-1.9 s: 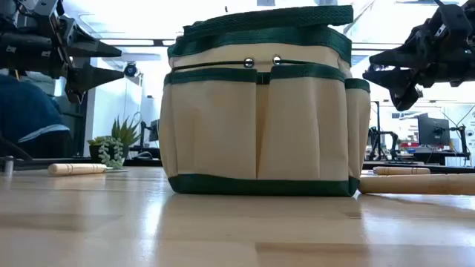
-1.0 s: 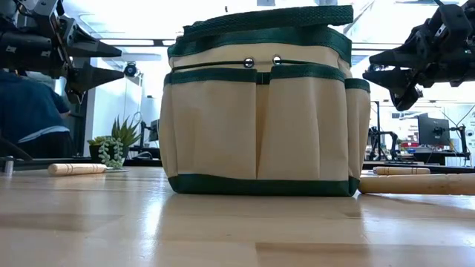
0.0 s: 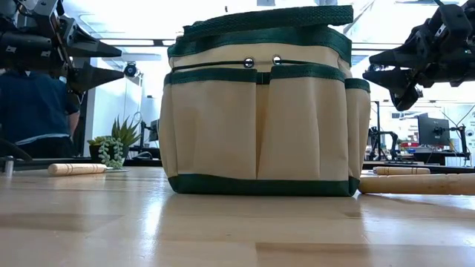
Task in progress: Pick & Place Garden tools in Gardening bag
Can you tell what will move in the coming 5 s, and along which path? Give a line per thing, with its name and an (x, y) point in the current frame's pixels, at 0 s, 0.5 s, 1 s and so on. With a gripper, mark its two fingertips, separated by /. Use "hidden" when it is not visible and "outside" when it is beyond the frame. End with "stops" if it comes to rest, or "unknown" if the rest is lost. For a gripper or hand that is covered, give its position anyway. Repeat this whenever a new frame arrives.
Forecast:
robot's right gripper: (368, 62)/(362, 76) (368, 62)/(362, 76) (368, 62)/(362, 76) (368, 62)/(362, 76) (368, 62)/(362, 76) (368, 62)/(362, 76) (372, 55)/(366, 74) (364, 82)/(366, 98) (369, 107)/(379, 115) (386, 131)/(400, 134) (430, 133)/(449, 136)

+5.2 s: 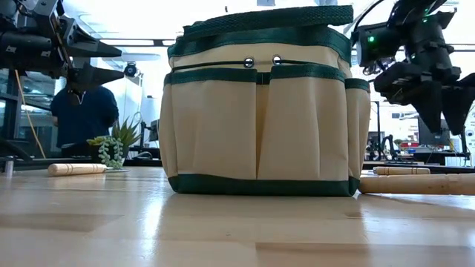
wooden-handled metal trowel: (374, 171) (374, 171) (374, 171) (374, 171) (374, 171) (373, 171) (369, 168) (363, 160) (357, 111) (351, 51) hidden
robot's right gripper: (440, 132)/(459, 134) (427, 138)/(444, 138) (402, 157)/(410, 154) (387, 171)/(395, 167) (386, 177)/(394, 174) (385, 178)/(394, 175) (389, 181)/(392, 180) (388, 169)/(391, 170) (367, 120)/(370, 123) (357, 50)/(359, 55) (335, 15)/(336, 21)

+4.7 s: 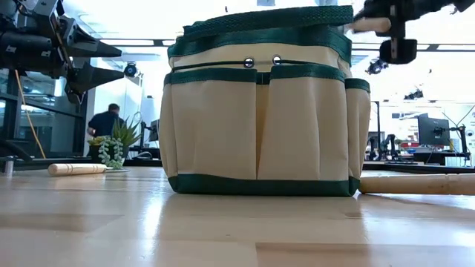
wooden-handled metal trowel: (349, 27) hidden hidden hidden hidden hidden hidden hidden hidden hidden (257, 13)
robot's left gripper: (124, 78)/(121, 59) (125, 58)/(121, 33) (130, 3)/outside outside outside outside outside outside/(271, 4) outside/(272, 0) outside outside
robot's right gripper: (350, 21)/(351, 28) (320, 18)/(321, 24) (277, 19)/(278, 25) (260, 7)/(260, 13) outside/(260, 1) outside/(260, 5) outside/(260, 2) outside/(260, 2) outside/(260, 2) outside/(260, 2) outside/(259, 9)

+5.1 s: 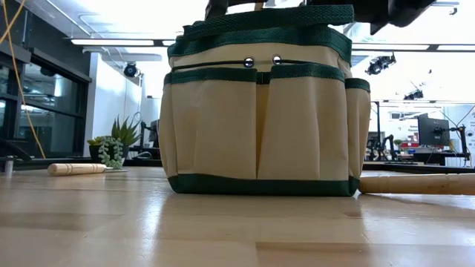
wooden-handled metal trowel: (257, 13) (222, 4) (195, 1) hidden hidden hidden hidden hidden hidden hidden hidden
robot's right gripper: outside/(260, 10) outside/(263, 11) outside/(272, 15) outside/(314, 14) outside/(325, 4) outside/(329, 4) outside/(330, 5) outside/(332, 11) stops

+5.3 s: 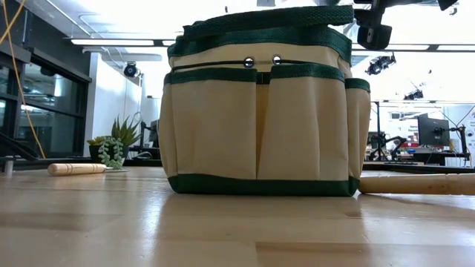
wooden-handled metal trowel: hidden hidden hidden (361, 1) hidden hidden hidden hidden (425, 2) hidden hidden
robot's right gripper: outside/(332, 10) outside outside outside outside outside outside outside outside outside outside

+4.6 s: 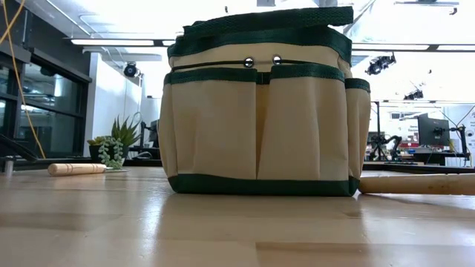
wooden-handled metal trowel: hidden hidden hidden hidden hidden hidden hidden (305, 9) (306, 4) (292, 9) (288, 10)
beige and green gardening bag: (265, 105) (265, 105) (265, 105) (265, 106) (266, 106) (266, 106) (265, 108) (261, 111) (258, 113) (247, 115) (243, 116)

